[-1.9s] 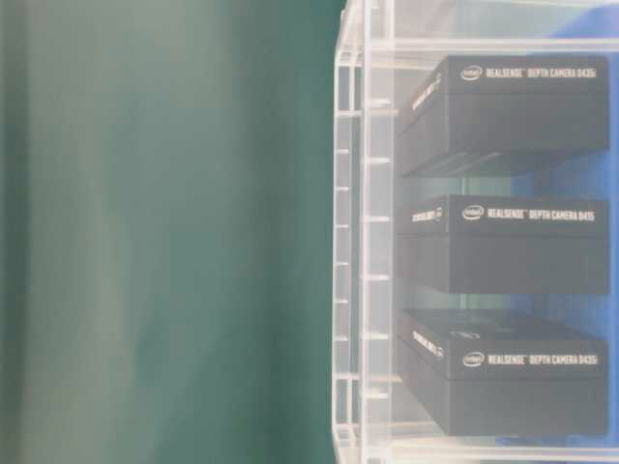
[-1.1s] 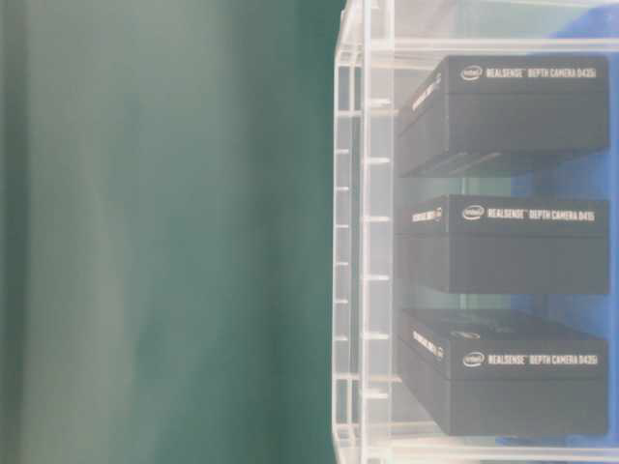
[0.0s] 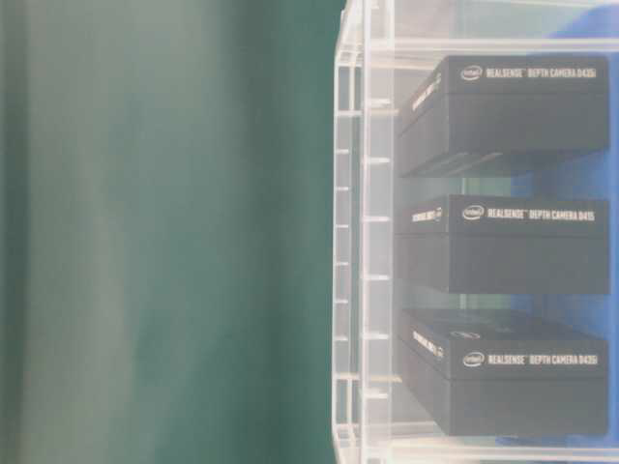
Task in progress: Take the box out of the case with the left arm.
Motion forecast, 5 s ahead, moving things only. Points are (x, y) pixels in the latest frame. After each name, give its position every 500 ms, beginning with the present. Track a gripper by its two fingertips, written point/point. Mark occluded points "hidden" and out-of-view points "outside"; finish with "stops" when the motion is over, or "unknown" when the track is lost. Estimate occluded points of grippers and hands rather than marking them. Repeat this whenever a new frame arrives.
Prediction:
robot's left gripper: outside outside outside outside outside outside outside outside outside outside/(213, 458) (226, 423)/(215, 319)

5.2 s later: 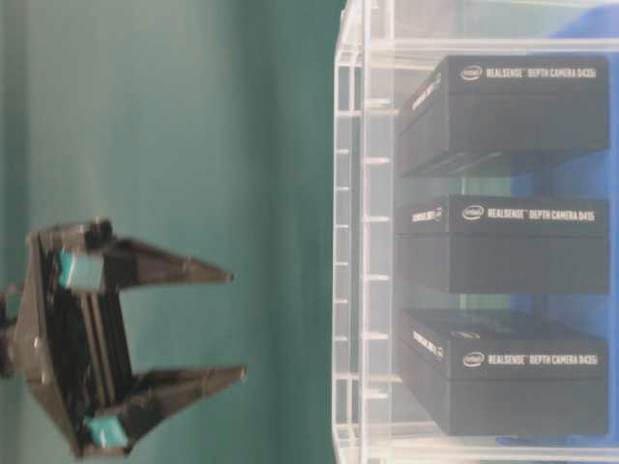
robot's left gripper: (240, 374)/(227, 267) (257, 292)/(240, 184) (269, 288)/(254, 178) (270, 284)/(253, 175) (275, 284)/(259, 175) (279, 283)/(263, 174) (297, 286)/(283, 177) (344, 287)/(335, 178) (384, 292)/(377, 185) (416, 296)/(410, 189) (448, 300)/(443, 195)

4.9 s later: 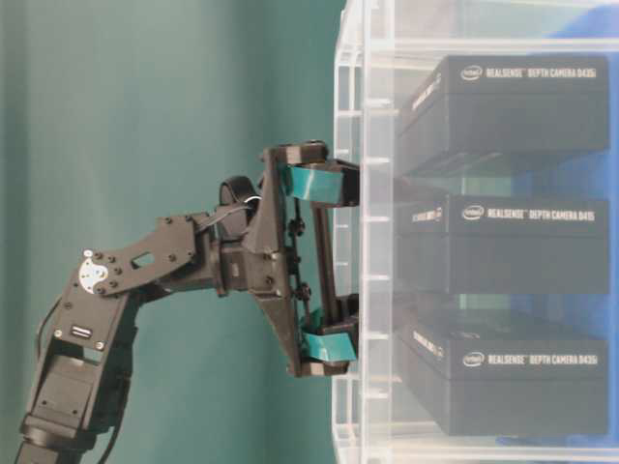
black RealSense D415 box: (503, 245) (503, 246) (503, 257) (428, 257) (299, 251) (209, 254) (170, 264) stops
robot's left gripper: (445, 298)/(440, 192) (457, 302)/(454, 201) (456, 297)/(455, 225) (399, 301)/(400, 228) (255, 274)/(249, 201) (158, 291)/(149, 219) (158, 293)/(148, 221) (158, 292)/(149, 220) (158, 293)/(149, 221) (165, 295)/(157, 223) (167, 294)/(158, 222)

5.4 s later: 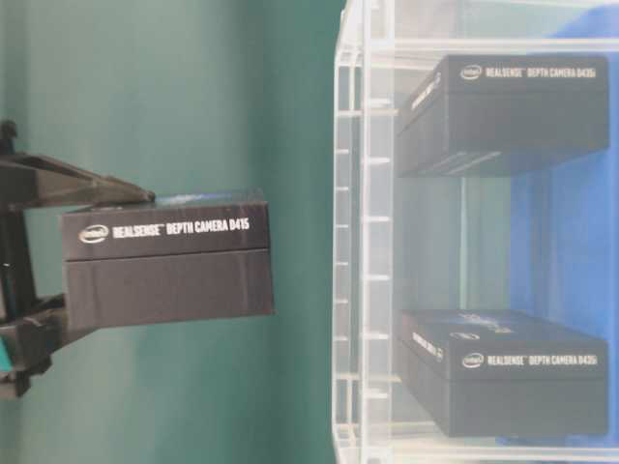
black RealSense D415 box: (168, 259) (121, 284) (68, 317) (419, 352) (600, 362) (617, 347) (617, 321) (617, 304) stops
robot's left gripper: (153, 288)/(143, 204) (102, 322)/(87, 198) (46, 362)/(23, 203) (298, 364)/(290, 210) (571, 392)/(562, 250) outside outside outside (530, 388)/(496, 189) (303, 373)/(255, 184) (284, 363)/(233, 174)

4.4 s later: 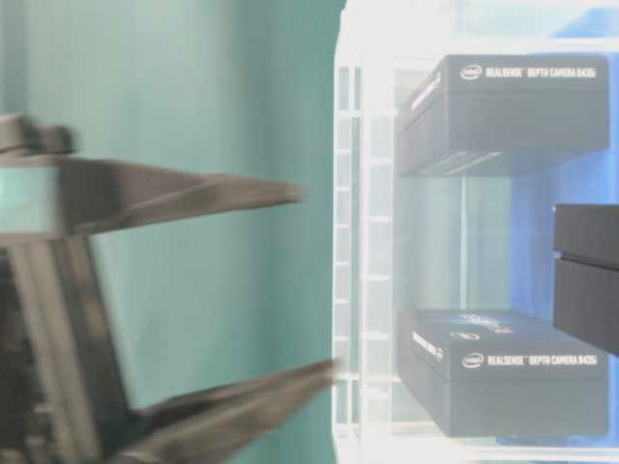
robot's left gripper: (322, 375)/(274, 185) (285, 364)/(235, 176) outside/(225, 314) outside outside outside outside outside outside (255, 462)/(246, 358) (266, 404)/(261, 298)

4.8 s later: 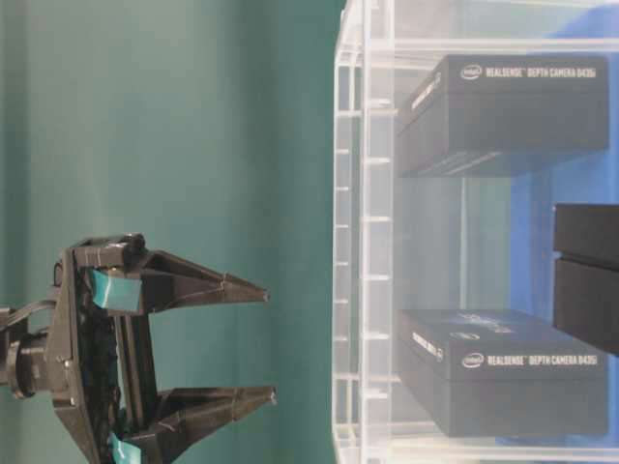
black RealSense D435i box: (503, 373) (503, 373) (503, 373) (503, 373) (503, 373) (503, 373) (503, 373) (503, 369) (503, 365) (502, 363) (424, 357)
robot's left gripper: (268, 398)/(261, 293) (277, 413)/(276, 307) (280, 414)/(279, 309) (283, 416)/(283, 311) (314, 419)/(315, 314) (371, 417)/(371, 314) (412, 408)/(413, 306) (448, 399)/(450, 297) (450, 383)/(452, 314) (449, 384)/(450, 315) (375, 383)/(378, 314)

